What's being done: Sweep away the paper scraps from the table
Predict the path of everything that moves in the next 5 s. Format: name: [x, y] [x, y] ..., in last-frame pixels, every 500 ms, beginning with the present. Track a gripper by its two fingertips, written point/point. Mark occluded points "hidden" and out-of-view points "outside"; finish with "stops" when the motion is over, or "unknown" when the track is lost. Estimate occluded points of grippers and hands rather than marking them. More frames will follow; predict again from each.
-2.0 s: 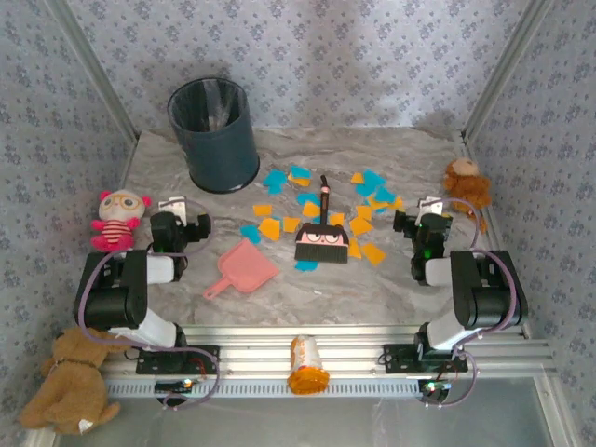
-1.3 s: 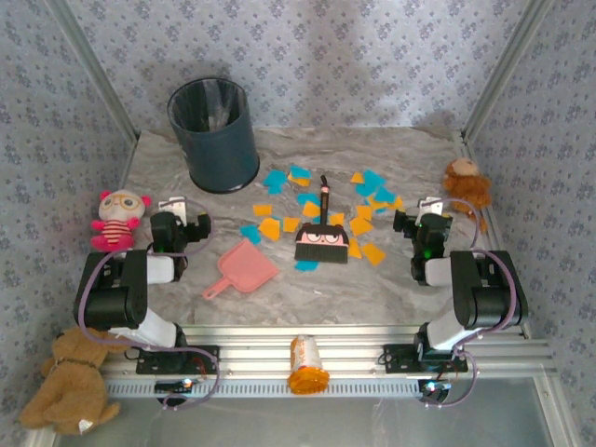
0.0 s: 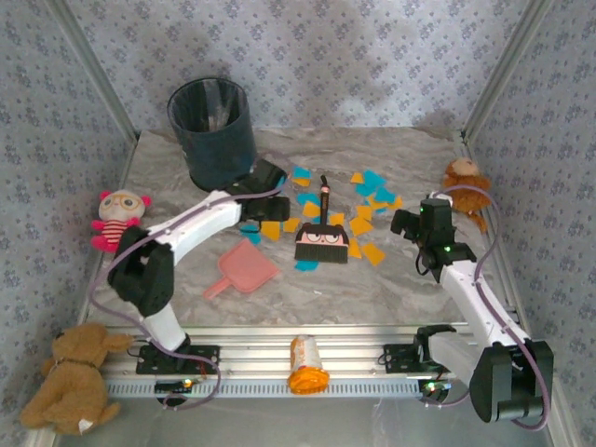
blue paper scrap: [306, 264] [306, 264] [306, 264] [306, 263] [303, 261] [298, 257] stops
robot's left gripper: [260, 211]/[282, 211] [306, 207]/[321, 209] [315, 208]/[328, 210] [317, 216]/[327, 217] [322, 218]/[328, 220] [326, 203]/[331, 205] [330, 208]/[333, 211] [339, 205]/[342, 208] stops
robot's right gripper: [403, 217]/[436, 228] [402, 220]/[434, 232] [402, 224]/[434, 236] [401, 225]/[433, 237] [400, 227]/[432, 239] [389, 223]/[419, 236] [373, 202]/[393, 213] [360, 192]/[372, 199] [350, 190]/[359, 196] [341, 192]/[349, 197] [342, 192]/[346, 195]

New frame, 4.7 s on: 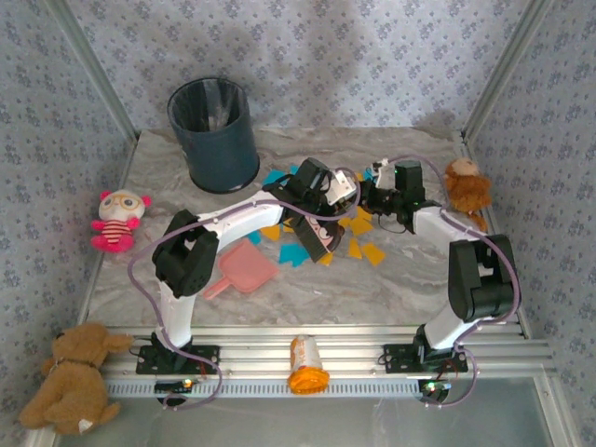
cartoon-face hand brush: [328, 226] [332, 225] [348, 219] [367, 211] [368, 213] [368, 215] [369, 217] [372, 219] [384, 224] [392, 227] [394, 229]
pink dustpan: [244, 268] [244, 268] [244, 268] [244, 268] [244, 268] [244, 268] [243, 268] [255, 248] [283, 229] [299, 225] [302, 225]
robot's left gripper: [342, 207]/[344, 211] [337, 205]/[345, 218] [308, 216]/[316, 230] [281, 264]/[289, 275] [270, 277]/[276, 285] [264, 276]/[271, 284] [263, 280]/[265, 281] [268, 258]/[268, 258] [309, 238]/[309, 238] [319, 236]/[323, 246] [303, 227]/[312, 240]
robot's right gripper: [341, 193]/[347, 197] [345, 191]/[350, 195] [373, 179]/[377, 183] [392, 183]/[396, 188] [395, 185]/[399, 190] [394, 188]/[398, 192] [394, 188]/[398, 193] [394, 190]/[398, 195] [413, 197]/[417, 202] [422, 204]/[426, 209] [423, 204]/[427, 210]

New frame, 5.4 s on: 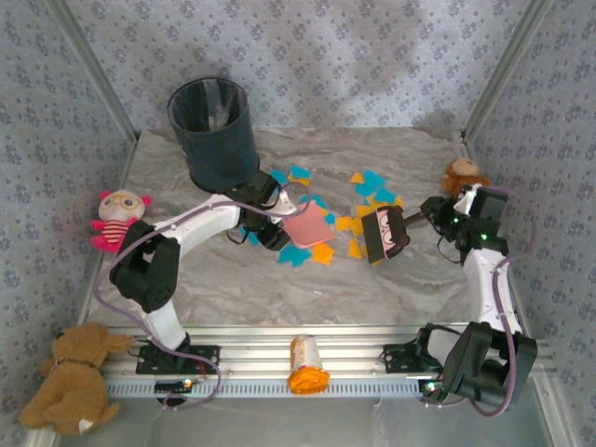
pink dustpan: [302, 225] [302, 225] [302, 226] [304, 227] [305, 228] [306, 233] [304, 239] stops
robot's left gripper: [272, 231]/[283, 242] [267, 230]/[278, 241] [270, 236]/[278, 245] [276, 240]/[279, 244] [276, 236]/[278, 241] [275, 246]/[278, 251] [273, 248]/[276, 254] [273, 251]/[275, 256] [273, 248]/[276, 257] [274, 250]/[277, 258] [274, 254]/[275, 257]

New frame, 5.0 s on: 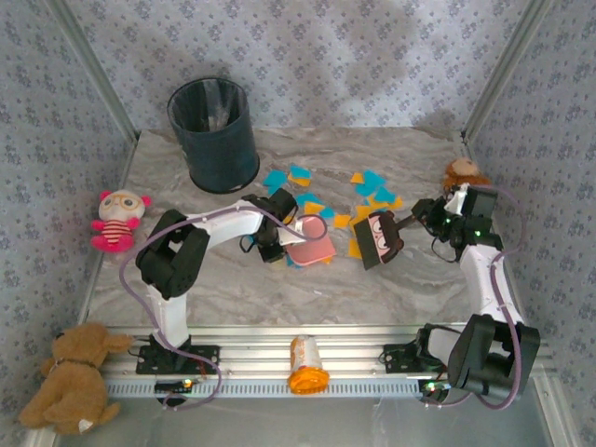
cartoon-face hand brush: [387, 234] [373, 233] [353, 231] [326, 224] [335, 229] [346, 231] [372, 229] [405, 240] [400, 240] [379, 237] [363, 236]
pink dustpan: [304, 242] [295, 243] [285, 246] [269, 239] [271, 252] [275, 262] [288, 258] [291, 259] [294, 259] stops
orange paper scrap: hidden [373, 253] [373, 253] [373, 253] [373, 253] [374, 253] [375, 253] [375, 253] [374, 253] [367, 251] [355, 251]
blue paper scrap: [299, 255] [299, 255] hidden [299, 255] [314, 253] [328, 250] [333, 250] [333, 250] [333, 250] [333, 250] [329, 250]
robot's left gripper: [274, 254]/[275, 257] [262, 253]/[263, 258] [250, 254]/[252, 259] [232, 251]/[234, 257] [227, 263]/[229, 269] [239, 265]/[240, 271] [252, 261]/[253, 267] [256, 260]/[258, 266] [259, 261]/[260, 267] stops
robot's right gripper: [413, 207]/[417, 212] [396, 203]/[401, 208] [374, 199]/[378, 203] [340, 193]/[345, 197] [330, 203]/[335, 206] [359, 200]/[366, 203] [388, 198]/[396, 200] [413, 211]/[422, 213] [401, 212]/[410, 214] [382, 209]/[391, 210] [367, 207]/[376, 209]

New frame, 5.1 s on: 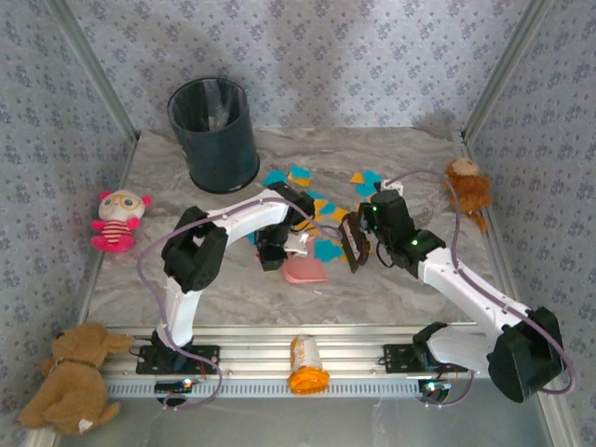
cartoon-face hand brush: [359, 236] [348, 235] [377, 236] [373, 237] [359, 238] [344, 240] [339, 238] [345, 236] [344, 239] [340, 238] [339, 237]
orange paper scrap: [353, 251] hidden [345, 247] [345, 247] [335, 249] [324, 252] [316, 253] stops
orange paper scrap: [346, 253] [332, 260] [334, 260] [334, 260] [329, 262] [322, 265] [318, 266] stops
blue paper scrap: [328, 250] [317, 250] [317, 250] [317, 250] [310, 250] [301, 252] [296, 252] stops
robot's right gripper: [364, 207]/[373, 209] [357, 206]/[365, 208] [384, 208]/[393, 209] [377, 211]/[386, 212] [357, 210]/[365, 211] [348, 212]/[356, 213] [343, 211]/[351, 212] [359, 209]/[367, 211] [349, 212]/[357, 213] stops

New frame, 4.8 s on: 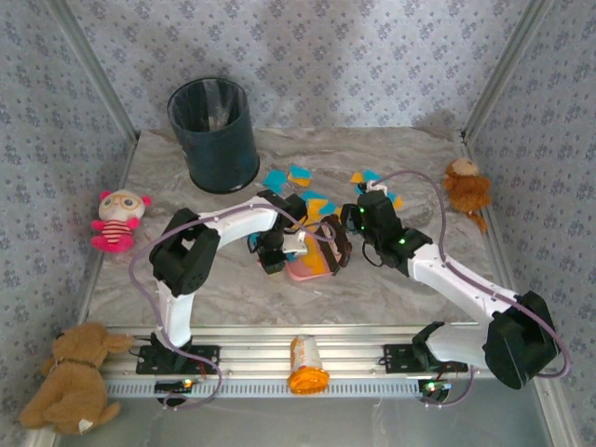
cartoon-face hand brush: [339, 237] [339, 237] [339, 237] [355, 233] [375, 237] [383, 239] stops
pink dustpan: [303, 257] [302, 257] [302, 256] [297, 253] [295, 209] [282, 158] [264, 122] [247, 101] [235, 90] [232, 77] [233, 68]
orange paper scrap: [313, 253] [312, 253] [312, 252] [307, 250] [306, 206] [290, 156] [269, 121] [251, 100] [237, 91] [232, 83] [231, 75]
orange paper scrap: [317, 266] [317, 265] [317, 264] [312, 261] [311, 213] [291, 164] [268, 130] [251, 107] [235, 96] [237, 103] [239, 100]
blue paper scrap: [292, 253] [292, 253] [291, 252] [286, 250] [283, 210] [271, 164] [255, 131] [240, 110] hidden hidden hidden
robot's left gripper: [268, 266]/[270, 271] [268, 265]/[271, 271] [268, 264]/[271, 270] [263, 260]/[265, 266] [260, 225]/[265, 231] [256, 185]/[262, 188] [254, 160]/[261, 162] [244, 138]/[251, 137] [238, 128]/[243, 125] [242, 114]/[245, 109] [244, 103]/[246, 97]
robot's right gripper: [346, 209]/[354, 211] [346, 209]/[354, 210] [345, 209]/[353, 210] [367, 205]/[375, 207] [398, 211]/[405, 214] stops

